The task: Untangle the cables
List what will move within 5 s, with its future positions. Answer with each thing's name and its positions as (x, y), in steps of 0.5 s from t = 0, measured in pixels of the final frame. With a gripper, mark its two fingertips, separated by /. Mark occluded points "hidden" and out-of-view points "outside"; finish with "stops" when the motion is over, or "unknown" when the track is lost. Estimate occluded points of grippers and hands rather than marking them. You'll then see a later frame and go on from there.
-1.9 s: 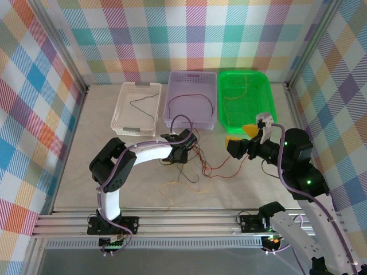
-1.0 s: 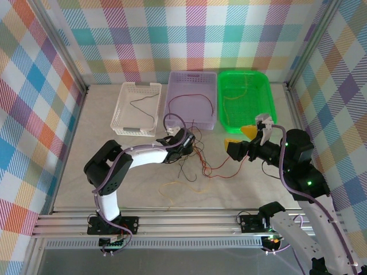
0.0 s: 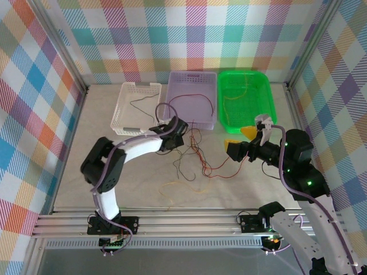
black cable: (188, 154) (175, 137) (155, 121) (146, 115) (137, 109) (128, 102) (136, 99) (134, 101) (116, 110) (124, 109) (126, 109)
black cable: (190, 152) (183, 146) (172, 154) (165, 153) (160, 153) (165, 154) (193, 148) (212, 146) (195, 157) (191, 157) (190, 157)
red cable: (212, 162) (208, 162) (196, 161) (179, 157) (166, 153) (174, 153) (196, 142) (205, 138) (190, 158) stops
red cable: (209, 159) (205, 159) (192, 158) (178, 156) (167, 155) (174, 155) (201, 147) (219, 147) (210, 168) stops
yellow cable: (182, 188) (182, 188) (179, 188) (169, 187) (160, 186) (161, 184) (179, 173) (206, 170) (213, 188) (214, 191) (214, 191)
robot's left gripper: (173, 141)/(173, 141) (154, 102)/(154, 101) (127, 68)/(127, 68) (112, 45)/(112, 45) (105, 41)/(105, 40) (80, 39)/(80, 39) (65, 40)/(65, 40) (66, 38)/(66, 38) (57, 32)/(58, 32) (81, 30)/(81, 30) (91, 35)/(91, 35)
robot's right gripper: (225, 140)/(240, 130) (221, 141)/(234, 133) (196, 149)/(208, 142) (178, 160)/(191, 151) (174, 160)/(182, 154) (185, 159)/(185, 159) (221, 154)/(221, 154) (255, 147)/(255, 147) (256, 148)/(257, 149) (200, 160)/(211, 156) (148, 139)/(160, 129)

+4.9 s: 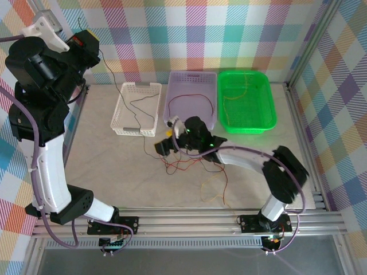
black cable: (127, 108) (122, 112) (120, 117) (124, 128) (134, 107) (142, 100) (142, 107) (148, 103) (147, 105) (143, 108) (143, 104)
robot's left gripper: (90, 33)/(90, 33) (89, 43)/(89, 43) (90, 55)/(90, 55) (90, 99)/(99, 93) (95, 134)/(111, 125) (95, 142)/(111, 134) stops
robot's right gripper: (155, 145)/(166, 134) (130, 137)/(139, 125) (123, 132)/(124, 132) (128, 115)/(128, 114) (123, 63)/(123, 63) (134, 63)/(134, 63) (132, 72)/(133, 72) (132, 69)/(132, 69) (133, 86)/(133, 86) (130, 74)/(130, 74) (134, 67)/(134, 67)

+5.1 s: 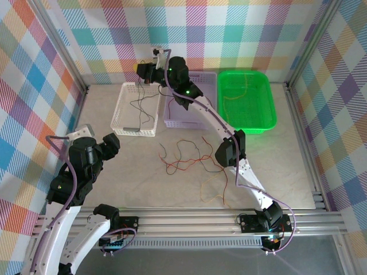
black cable: (143, 103) (146, 116) (145, 114) stops
black cable: (190, 157) (190, 157) (190, 157) (190, 157) (190, 157) (190, 157) (189, 159) (186, 163) (183, 166) (181, 168) (181, 170)
red cable: (190, 159) (190, 159) (190, 159) (190, 159) (190, 159) (190, 159) (191, 153) (191, 140) (192, 130) (189, 134) (188, 138)
red cable: (209, 168) (209, 168) (209, 168) (209, 168) (209, 168) (209, 168) (205, 165) (195, 157) (186, 151) (186, 154) (188, 156)
yellow cable: (214, 191) (214, 191) (214, 191) (214, 191) (214, 191) (214, 191) (212, 181) (208, 157) (204, 138) (201, 143) (200, 147)
robot's left gripper: (95, 143)/(112, 136) (96, 143)/(113, 136) (96, 144)/(114, 136) (109, 143)/(126, 137) (149, 150)/(166, 148) (160, 154)/(177, 154) (162, 154)/(179, 154) (163, 155)/(180, 154) (165, 152)/(181, 151) (165, 138)/(180, 137) (179, 138)/(192, 137)
robot's right gripper: (135, 66)/(135, 66) (147, 87)/(148, 88) (148, 94)/(158, 96) (147, 83)/(161, 80) (198, 142)/(213, 138) (203, 152)/(215, 153) (204, 152)/(207, 153) (205, 129)/(205, 129) (201, 118)/(201, 118) (198, 123)/(198, 123) (194, 125)/(194, 124)

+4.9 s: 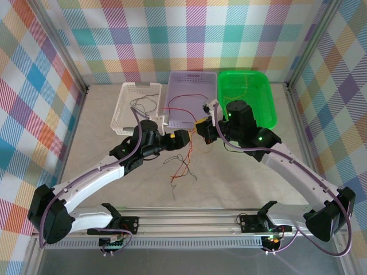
black cable: (179, 169) (187, 172) (195, 175) (202, 177) (206, 174) (204, 177) (201, 178) (195, 172) (190, 167) (184, 166) (177, 172)
red cable: (187, 137) (190, 139) (194, 141) (197, 142) (201, 139) (200, 140) (202, 138) (218, 129) (233, 119) (235, 108) (217, 94)
red cable: (186, 156) (194, 158) (201, 160) (208, 160) (212, 158) (211, 158) (207, 157) (193, 154) (179, 150) (167, 148) (159, 147)
yellow cable: (200, 146) (200, 150) (200, 153) (200, 156) (204, 157) (204, 159) (203, 161) (195, 162) (188, 163) (182, 164) (180, 167)
robot's left gripper: (176, 137)/(189, 135) (187, 140)/(197, 139) (190, 141)/(198, 140) (194, 142)/(196, 141) (190, 144)/(196, 143) (188, 147)/(197, 146) (192, 147)/(198, 146) (195, 146)/(196, 146) (187, 147)/(187, 147) (155, 154)/(155, 154) (151, 155)/(151, 155)
robot's right gripper: (195, 125)/(195, 124) (194, 125)/(194, 125) (194, 125)/(194, 125) (195, 127)/(196, 127) (200, 124)/(200, 124) (198, 125)/(198, 125) (196, 128)/(196, 128) (197, 126)/(198, 126) (218, 117)/(219, 117) (258, 110)/(258, 110) (235, 85)/(236, 85)

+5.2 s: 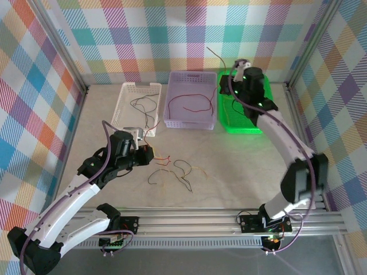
red cable: (210, 89) (194, 94) (190, 107) stops
red cable: (155, 146) (155, 143) (155, 143) (155, 143) (157, 142) (158, 141) (160, 141) (163, 143) (166, 144) (168, 146) (171, 149)
robot's left gripper: (152, 151)/(152, 151) (153, 147)/(153, 147) (153, 147)/(153, 147) (153, 147)/(153, 147) (153, 147)/(153, 147) (154, 147)/(154, 147) (159, 142)/(160, 142) (164, 141)/(164, 140) (166, 139)/(166, 139) stops
robot's right gripper: (223, 77)/(223, 77) (201, 82)/(202, 82) (198, 101)/(198, 101) (197, 104)/(202, 104) (196, 93)/(204, 93) (190, 101)/(200, 101) (178, 135)/(185, 128) (172, 153)/(177, 143) (173, 152)/(178, 141) (171, 156)/(173, 151) (170, 155)/(170, 155)

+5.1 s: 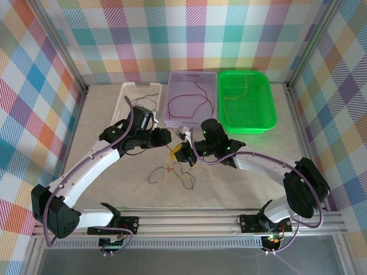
black cable: (177, 173) (177, 171) (178, 167) (178, 166) (178, 166) (174, 164) (165, 161) (159, 165) stops
red cable: (171, 150) (180, 144) (181, 142) (180, 142) (179, 144) (192, 130) (207, 105) (200, 94) (193, 98) (188, 104) (185, 107)
yellow cable: (183, 166) (185, 165) (185, 163) (185, 161) (184, 160) (175, 146) (160, 134) (154, 154) stops
robot's left gripper: (162, 139)/(169, 138) (155, 141)/(168, 139) (157, 147)/(169, 146) (164, 143)/(174, 143) (169, 140)/(176, 140) (166, 136)/(166, 136) (151, 138)/(151, 138) (141, 139)/(141, 139) stops
robot's right gripper: (171, 155)/(171, 155) (180, 141)/(180, 141) (182, 136)/(182, 136) (181, 141)/(182, 141) (181, 143)/(181, 142) (190, 131)/(190, 130) (211, 101)/(211, 101) (201, 88)/(201, 88) (192, 94)/(192, 94) (185, 100)/(190, 101) (186, 89)/(194, 90)

